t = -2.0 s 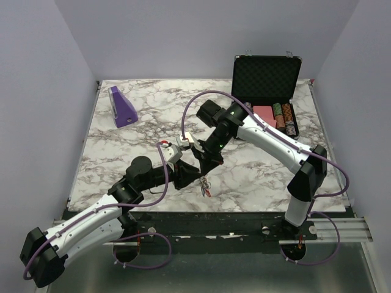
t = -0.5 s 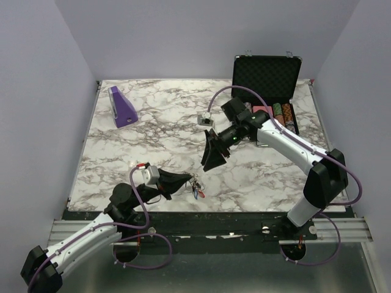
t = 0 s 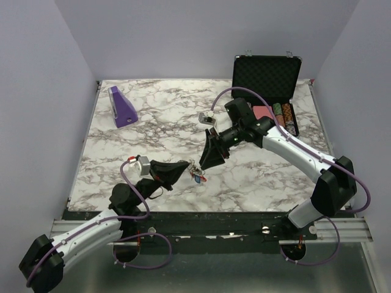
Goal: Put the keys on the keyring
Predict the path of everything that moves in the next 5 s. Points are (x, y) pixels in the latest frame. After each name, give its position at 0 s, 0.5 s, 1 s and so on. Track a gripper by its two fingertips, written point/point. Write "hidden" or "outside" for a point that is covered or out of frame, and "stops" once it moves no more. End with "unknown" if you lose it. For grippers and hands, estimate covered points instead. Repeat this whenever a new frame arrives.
keyring with keys and red and blue tags: (196, 172) (196, 169) (199, 168) (202, 177) (203, 183) (203, 183) (202, 183) (202, 183) (199, 186) (192, 188) (193, 183)
robot's left gripper: (188, 163)/(188, 163) (190, 161)/(190, 161) (194, 160)/(194, 160) (195, 173)/(195, 173) (197, 176)/(197, 176) (198, 179)/(198, 179) (198, 179)/(198, 179) (198, 179)/(198, 179) (196, 179)/(196, 179) (195, 172)/(195, 172) (195, 169)/(195, 169)
robot's right gripper: (201, 168)/(200, 163) (198, 175)/(197, 172) (203, 187)/(201, 182) (212, 165)/(210, 159) (210, 177)/(208, 171) (205, 175)/(202, 170) (202, 181)/(200, 177) (201, 179)/(201, 179) (200, 181)/(200, 181) (197, 179)/(197, 179) (197, 176)/(196, 176)

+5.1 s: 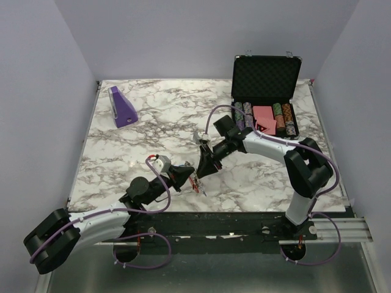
keyring with keys and red and blue tags: (195, 182) (195, 183) (194, 182) (194, 182) (196, 181) (204, 175) (211, 171) (212, 169) (211, 170) (213, 173) (214, 175)
robot's left gripper: (195, 168)/(195, 168) (194, 170)/(194, 170) (195, 172)/(195, 172) (195, 171)/(195, 171) (190, 169)/(196, 176) (186, 171)/(198, 181) (198, 166)/(207, 177) (204, 170)/(211, 178) (205, 165)/(211, 172) (208, 165)/(212, 170) (211, 166)/(213, 168)
robot's right gripper: (198, 177)/(196, 175) (201, 170)/(199, 166) (197, 176)/(195, 172) (196, 175)/(195, 173) (196, 170)/(196, 170) (215, 170)/(215, 170) (218, 164)/(218, 164) (217, 162)/(217, 162) (216, 165)/(216, 165) stops

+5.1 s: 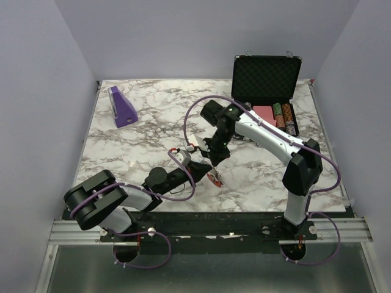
keyring with keys and red and blue tags: (214, 176) (216, 177) (212, 179) (210, 179) (210, 179) (210, 180) (208, 180) (206, 180) (206, 178) (208, 170) (208, 169)
robot's left gripper: (212, 166)/(212, 167) (212, 167)/(212, 167) (206, 171)/(206, 171) (205, 170)/(205, 170) (205, 170)/(205, 170) (205, 169)/(205, 169) (204, 168)/(204, 168) (204, 168)/(204, 168) (202, 166)/(204, 169) (186, 159)/(198, 174) (196, 165)/(204, 174)
robot's right gripper: (213, 166)/(213, 166) (213, 169)/(212, 165) (216, 164)/(214, 159) (208, 166)/(207, 163) (207, 167)/(205, 165) (207, 169)/(206, 167) (209, 175)/(207, 172) (207, 171)/(206, 170) (205, 169)/(205, 169) (212, 166)/(212, 166) (212, 162)/(212, 162)

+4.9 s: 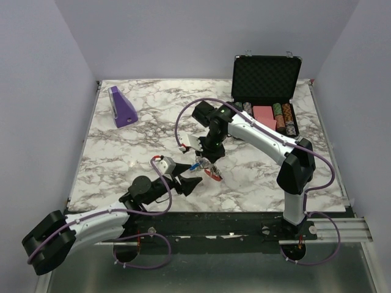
keyring with keys and red and blue tags: (208, 168) (208, 172) (208, 172) (208, 173) (208, 173) (208, 174) (208, 175) (207, 177) stops
robot's left gripper: (192, 166)/(202, 177) (200, 161)/(206, 169) (201, 163)/(206, 170) (201, 163)/(204, 167) (202, 166)/(204, 168) (202, 165)/(203, 167) (204, 166)/(204, 166) (203, 166)/(203, 166) (200, 164)/(200, 164) stops
robot's right gripper: (212, 162)/(212, 162) (210, 164)/(210, 164) (208, 165)/(208, 165) (207, 165)/(207, 165) (207, 166)/(207, 166) (206, 166)/(206, 166) (206, 166)/(206, 166) (206, 168)/(206, 168) (205, 169)/(205, 168) (204, 168)/(203, 166) (203, 165)/(201, 162)

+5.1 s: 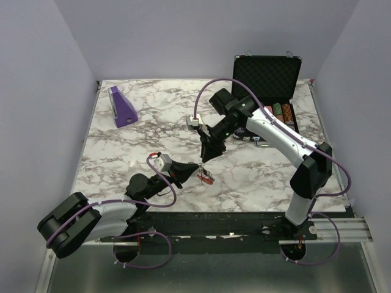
robot's right gripper: (203, 161)/(202, 157) (202, 161)/(201, 158) (199, 165)/(198, 163) (199, 167)/(198, 165) (198, 164)/(197, 161) (199, 163)/(198, 160) (202, 164)/(201, 162) (201, 164)/(201, 164) (201, 164)/(201, 164) (200, 167)/(200, 167) (202, 162)/(201, 159)

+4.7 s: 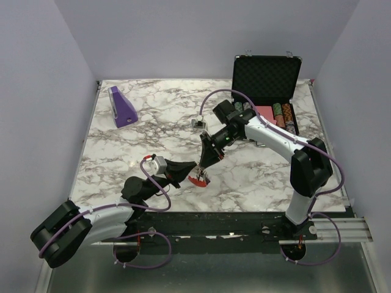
keyring with keys and red and blue tags: (199, 176) (201, 174) (202, 175) (202, 175) (202, 175) (202, 172) (203, 170) (206, 171) (207, 174) stops
robot's left gripper: (196, 162)/(196, 162) (195, 162)/(195, 162) (196, 163)/(196, 163) (196, 163)/(196, 163) (196, 164)/(196, 164) (187, 158)/(197, 175) (190, 162)/(200, 172) (193, 158)/(198, 165) (200, 160)/(203, 166) (202, 160)/(204, 164) (199, 167)/(202, 173)
robot's right gripper: (200, 169)/(199, 168) (204, 158)/(203, 153) (201, 164)/(199, 160) (199, 165)/(198, 164) (199, 164)/(199, 164) (205, 164)/(205, 164) stops

